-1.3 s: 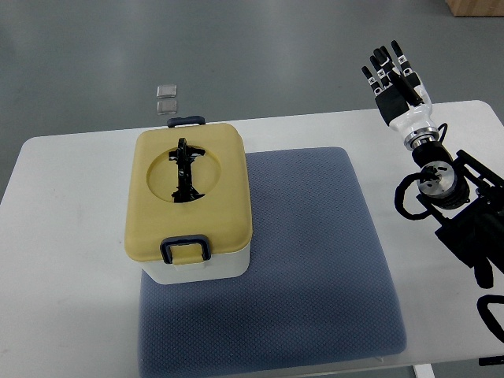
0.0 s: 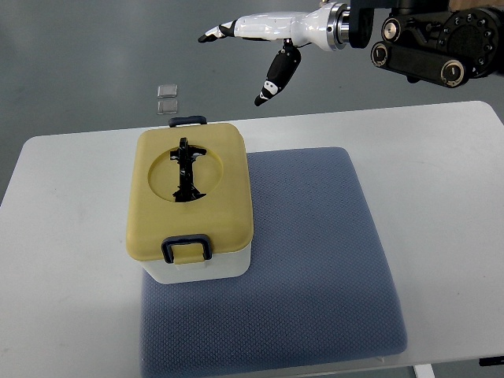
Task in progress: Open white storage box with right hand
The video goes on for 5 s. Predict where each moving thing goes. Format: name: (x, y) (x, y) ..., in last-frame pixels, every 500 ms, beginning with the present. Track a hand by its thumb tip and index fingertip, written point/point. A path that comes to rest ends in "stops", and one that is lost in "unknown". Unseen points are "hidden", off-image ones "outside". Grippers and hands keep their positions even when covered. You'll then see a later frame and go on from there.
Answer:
yellow lid with black handle: (188, 191) (186, 190) (184, 190) (178, 187) (172, 171) (247, 129) (359, 181) (331, 201) (309, 217) stops
white storage box: (190, 207) (188, 207) (187, 207) (183, 207) (178, 208) stops
white and black robot hand: (257, 104)/(200, 40) (227, 128)/(177, 84) (198, 151)/(155, 128) (179, 159)/(145, 152) (178, 136)/(156, 135) (264, 92)/(240, 91) (366, 156)/(343, 155) (348, 177)/(309, 153) (336, 172)/(294, 125) (354, 58)/(366, 6) (413, 64)/(401, 40)

